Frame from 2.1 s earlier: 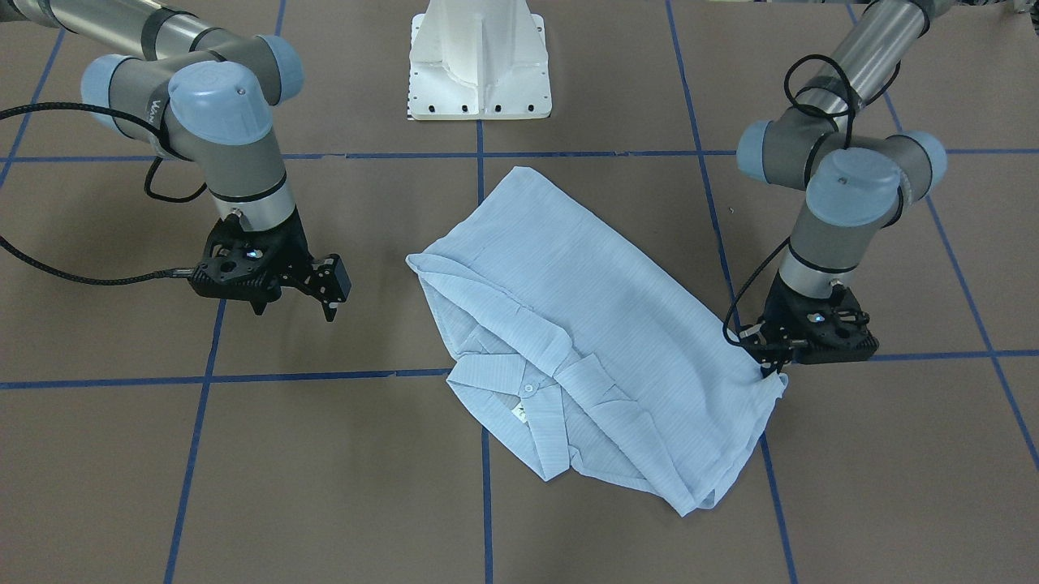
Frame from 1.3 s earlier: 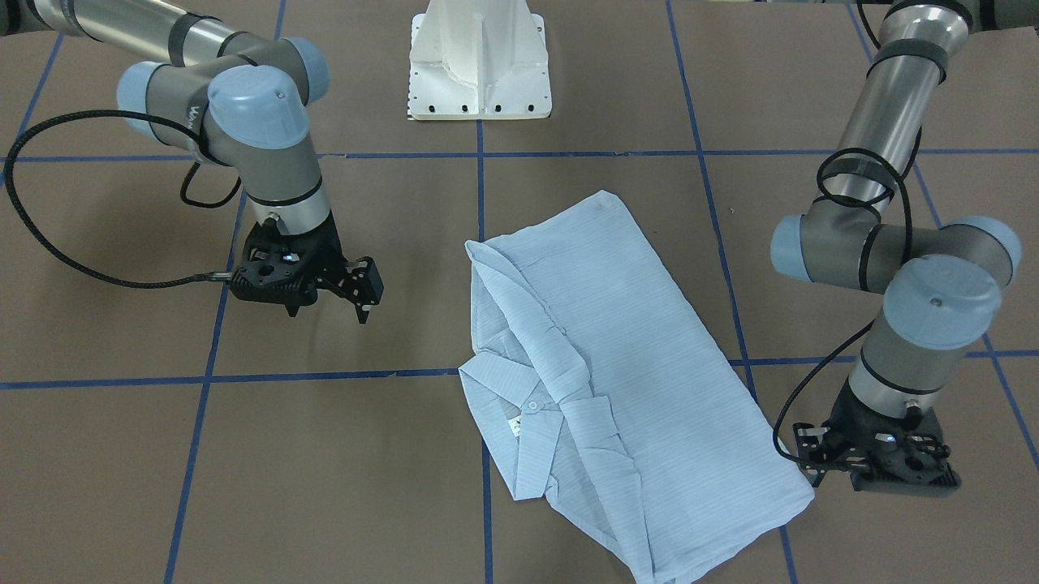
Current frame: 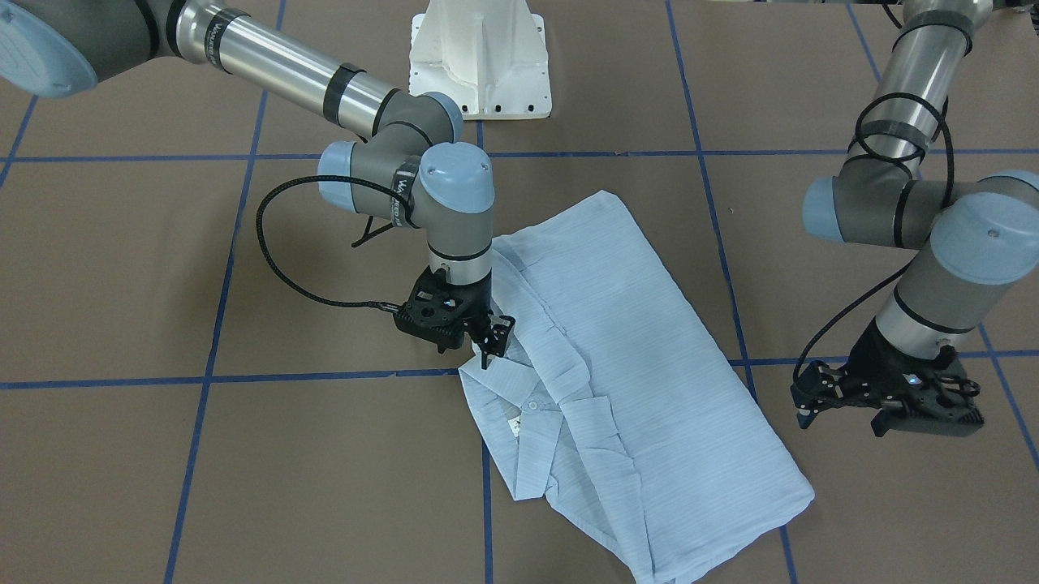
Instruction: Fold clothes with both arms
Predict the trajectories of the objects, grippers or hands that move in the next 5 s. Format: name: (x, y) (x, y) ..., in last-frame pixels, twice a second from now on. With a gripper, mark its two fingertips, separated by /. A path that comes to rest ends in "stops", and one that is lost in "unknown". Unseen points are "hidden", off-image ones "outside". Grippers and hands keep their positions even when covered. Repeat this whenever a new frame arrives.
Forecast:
light blue shirt: (625, 397) (625, 397) (625, 397) (594, 385) (553, 368) (512, 351) (498, 346) stops
robot's left gripper: (871, 431)/(802, 423) (869, 430)/(800, 422) (869, 430)/(800, 422) (867, 430)/(799, 422) (866, 429)/(798, 420) (862, 426)/(795, 417) (860, 424)/(793, 415) (860, 421)/(794, 412) (861, 415)/(795, 406) stops
robot's right gripper: (485, 368)/(445, 353) (496, 377)/(460, 365) (488, 374)/(479, 371) (460, 345)/(457, 345) (390, 286)/(388, 285) (384, 274)/(368, 271) (422, 270)/(365, 264) (466, 270)/(408, 268) (477, 243)/(424, 247) (471, 234)/(422, 240) (467, 234)/(419, 240)

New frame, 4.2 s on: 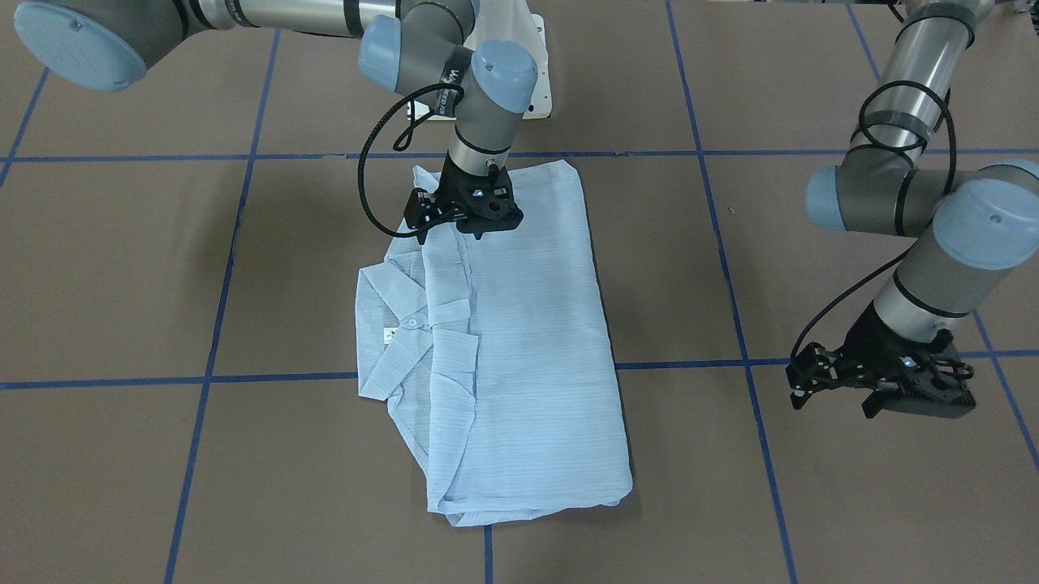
robot's left gripper: (861, 413)/(795, 404) (861, 411)/(795, 402) (861, 411)/(795, 402) (859, 411)/(793, 402) (854, 410)/(789, 400) (853, 409)/(787, 400) (830, 384)/(767, 371) (724, 281)/(670, 268) (631, 214)/(583, 206) (597, 187)/(550, 182) (585, 176)/(545, 173)
robot's right gripper: (474, 239)/(422, 243) (471, 232)/(422, 238) (463, 236)/(416, 242) (447, 239)/(400, 246) (398, 241)/(348, 249) (329, 232)/(274, 241) (365, 236)/(305, 244) (382, 224)/(323, 228) (384, 215)/(328, 214) stops

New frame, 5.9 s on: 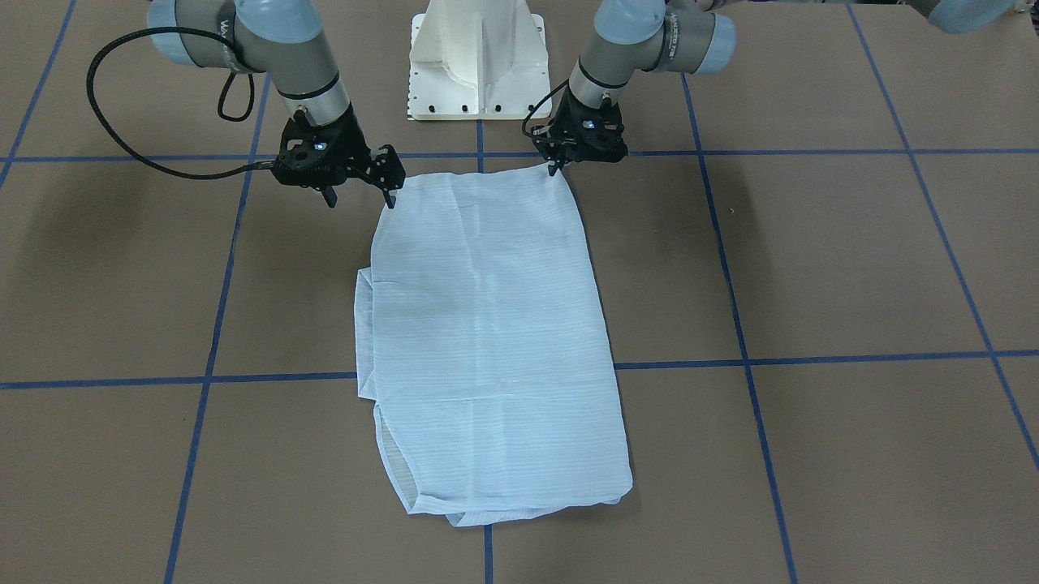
light blue shirt: (492, 346) (492, 346) (492, 346) (492, 346) (492, 346) (492, 346) (492, 346) (492, 345) (492, 343) (491, 324) (489, 302)
robot's left gripper: (553, 174)/(553, 174) (552, 174)/(552, 174) (550, 172)/(550, 172) (547, 170)/(547, 170) (546, 168)/(545, 168) (546, 168)/(545, 168) (545, 167)/(545, 167) (543, 163)/(543, 163) (542, 160)/(542, 160) (539, 123)/(538, 122) (547, 91)/(547, 91)
robot's right gripper: (392, 207)/(338, 206) (413, 186)/(369, 172) (428, 180)/(396, 158) (441, 186)/(413, 163) (447, 197)/(421, 175) (444, 198)/(425, 182) (440, 198)/(428, 187) (440, 192)/(433, 186) (438, 185)/(437, 184) (432, 147)/(432, 147) (431, 118)/(431, 117)

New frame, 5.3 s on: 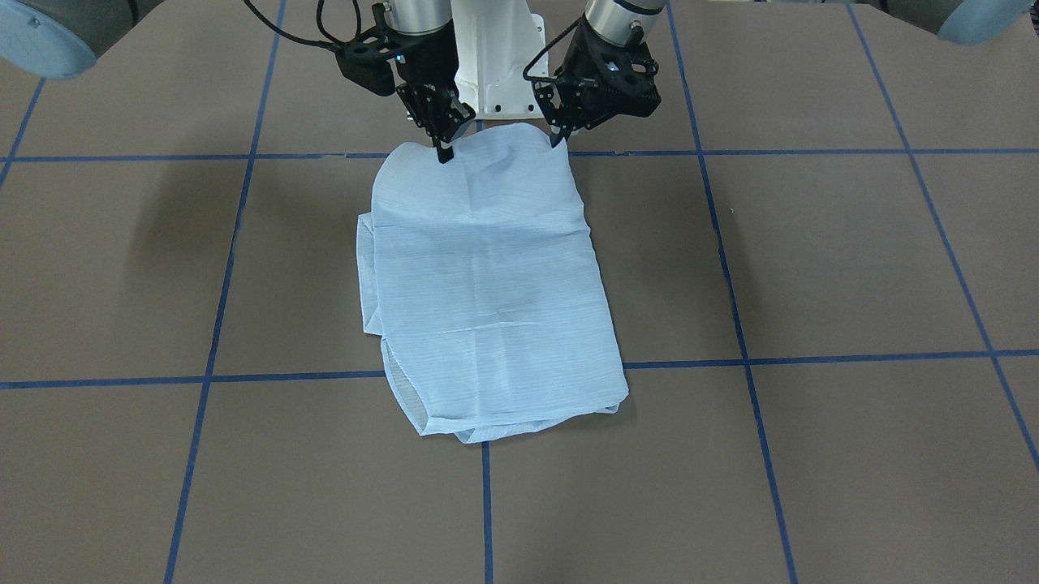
light blue shirt: (489, 287) (492, 310) (495, 333) (497, 346) stops
robot's left gripper: (556, 145)/(556, 145) (588, 260)/(588, 260) (602, 355)/(602, 355) (611, 398)/(609, 398) (693, 401)/(635, 392) (724, 381)/(661, 366) (725, 379)/(662, 364) (728, 378)/(665, 363) (729, 376)/(667, 362) (727, 373)/(665, 358) (725, 369)/(663, 354)
robot's right gripper: (446, 162)/(445, 161) (467, 268)/(466, 268) (474, 365)/(474, 364) (470, 385)/(468, 384) (493, 392)/(444, 375) (506, 366)/(445, 355) (483, 366)/(422, 364) (489, 358)/(428, 360) (535, 341)/(477, 345) (524, 391)/(465, 393) (492, 453)/(426, 451)

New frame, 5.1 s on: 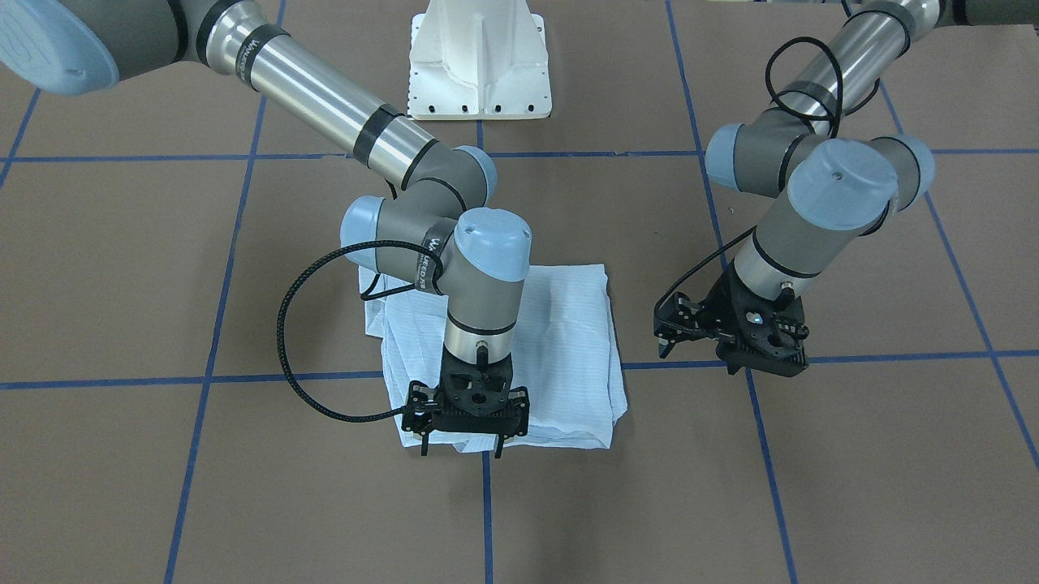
robot's left gripper: (725, 369)/(663, 353) (729, 359)/(667, 343) (733, 355)/(671, 340) (733, 355)/(671, 339) (733, 355)/(671, 340) (732, 355)/(671, 340) (732, 356)/(671, 340) (732, 355)/(671, 340) (732, 355)/(670, 339) (755, 341)/(691, 323) (863, 314)/(789, 291)
robot's right gripper: (493, 456)/(426, 453) (497, 448)/(430, 448) (489, 434)/(426, 435) (470, 431)/(437, 426) (457, 426)/(433, 421) (441, 422)/(441, 422) (427, 424)/(426, 424) (408, 433)/(408, 433) (428, 437)/(386, 432) (402, 427)/(332, 426) (244, 416)/(165, 426)

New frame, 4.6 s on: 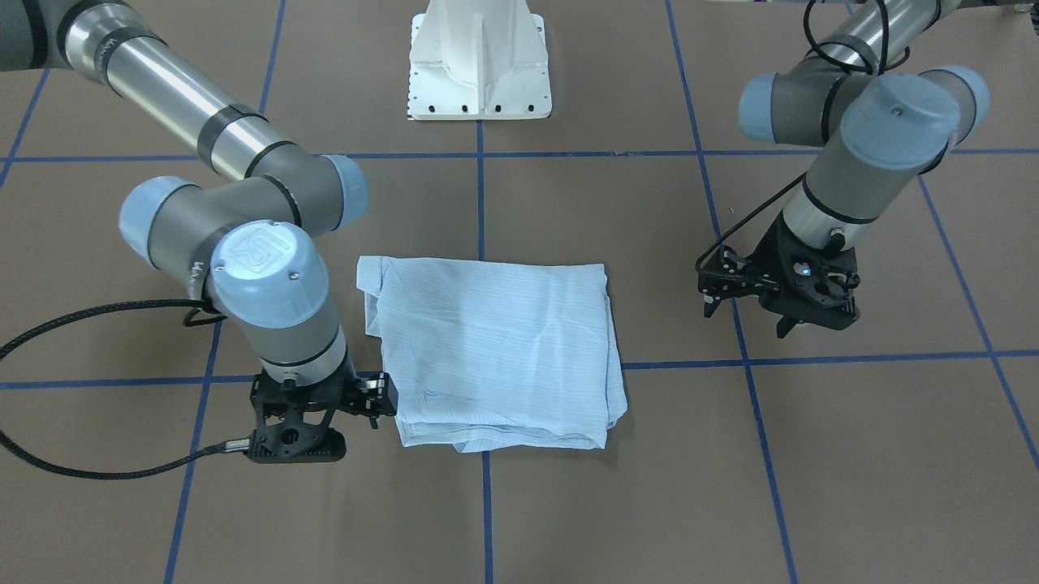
robot's left gripper: (773, 334)/(707, 314) (910, 310)/(833, 285) outside/(983, 250) outside outside outside outside stops
robot's right gripper: (375, 424)/(303, 425) (181, 409)/(98, 422) outside outside outside stops

